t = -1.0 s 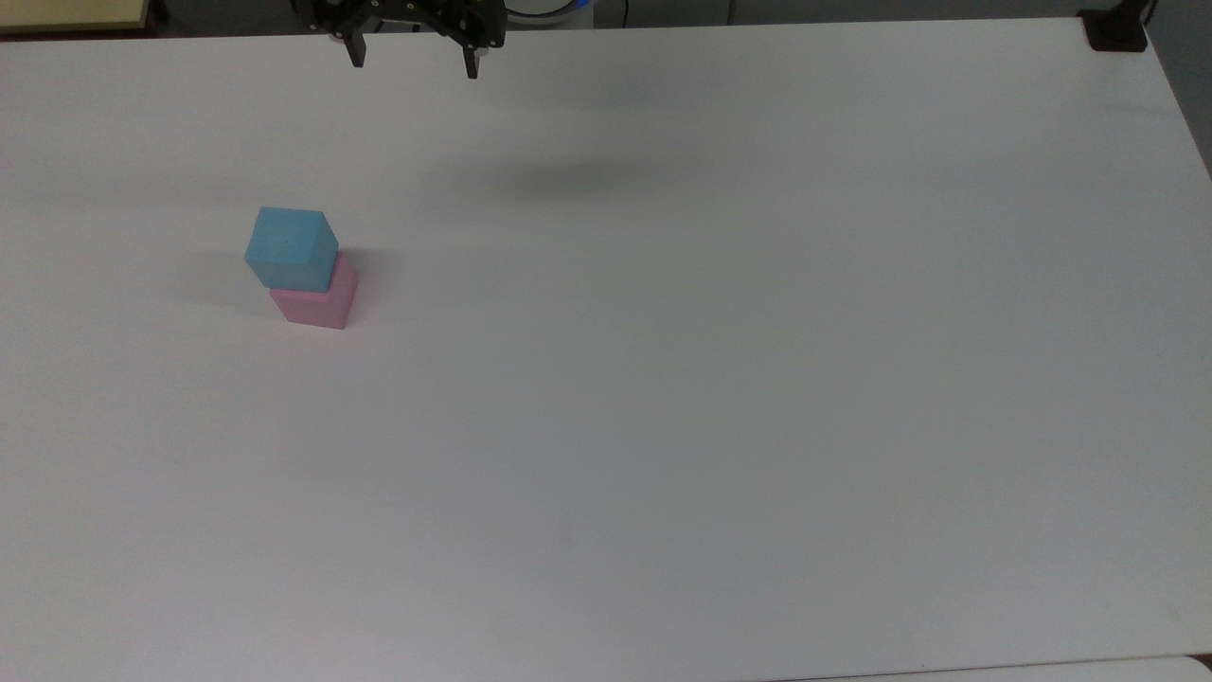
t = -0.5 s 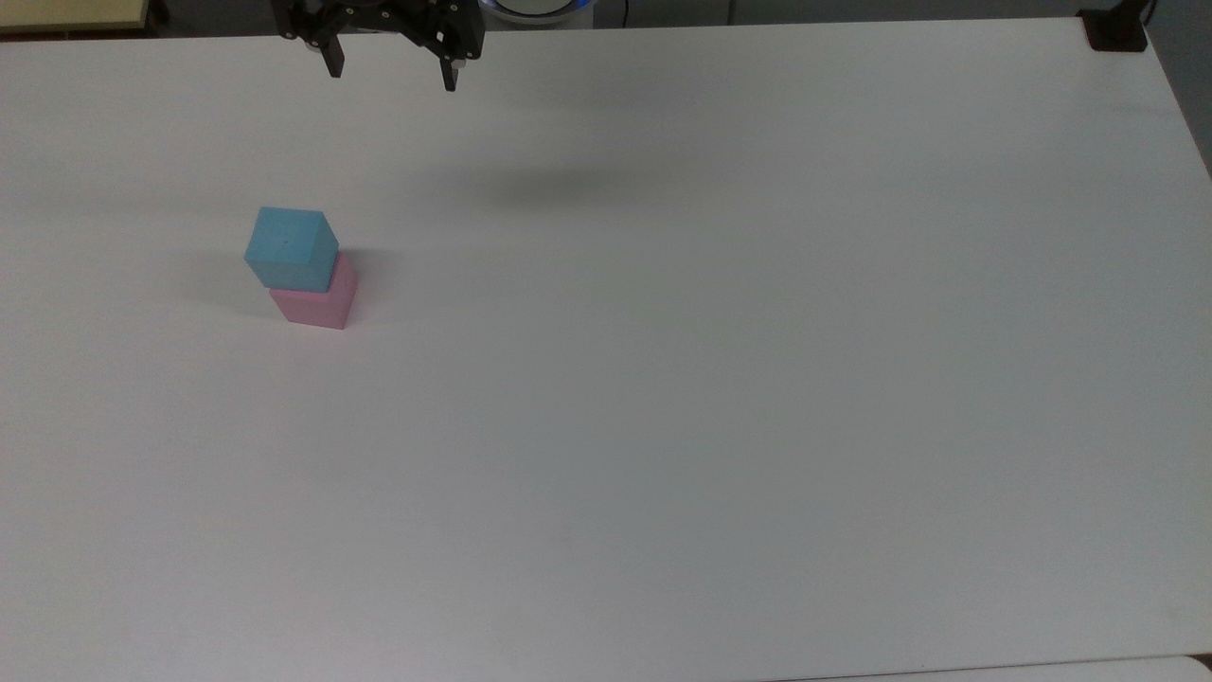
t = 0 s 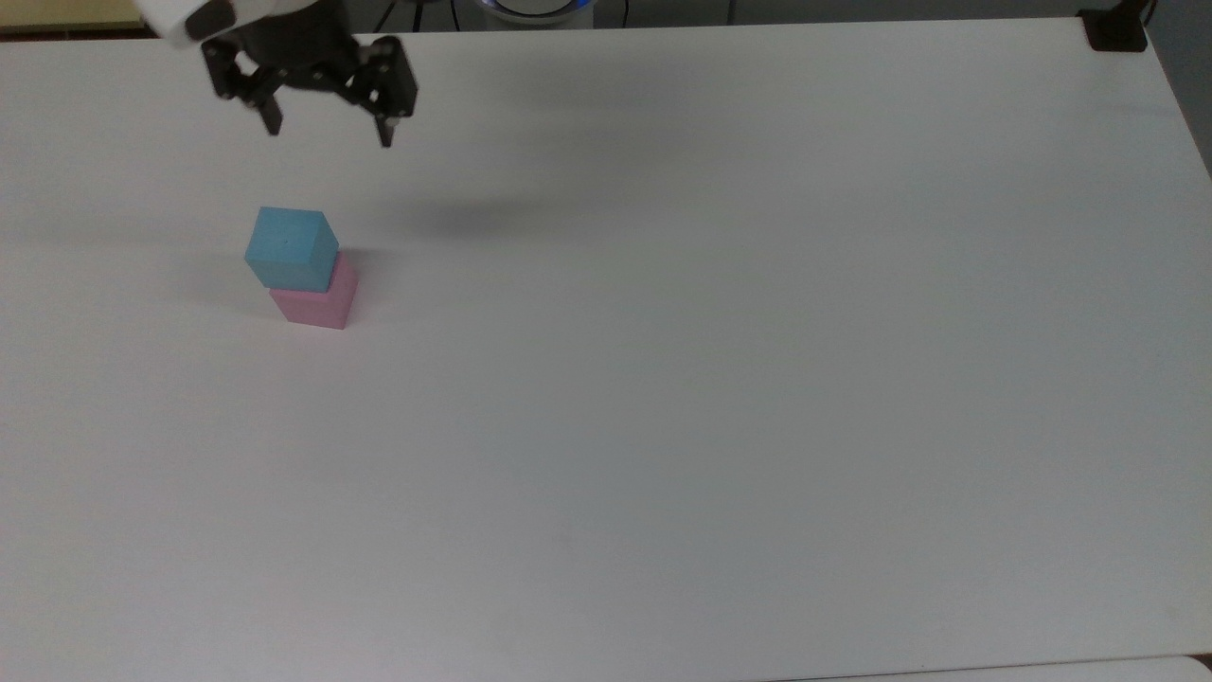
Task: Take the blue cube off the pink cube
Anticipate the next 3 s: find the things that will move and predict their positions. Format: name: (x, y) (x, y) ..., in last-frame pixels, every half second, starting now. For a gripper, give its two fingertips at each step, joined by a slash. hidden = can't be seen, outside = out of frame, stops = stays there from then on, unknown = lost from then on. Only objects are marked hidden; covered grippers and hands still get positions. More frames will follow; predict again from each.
blue cube: (292, 248) (292, 248) (282, 247) (240, 263) (178, 348) (170, 400) (169, 404)
gripper: (281, 127)/(383, 139) (230, 204)/(323, 213) (261, 248)/(329, 252) (198, 236)/(259, 240) (148, 341)/(208, 346) (138, 394)/(199, 400) (110, 390)/(204, 401)

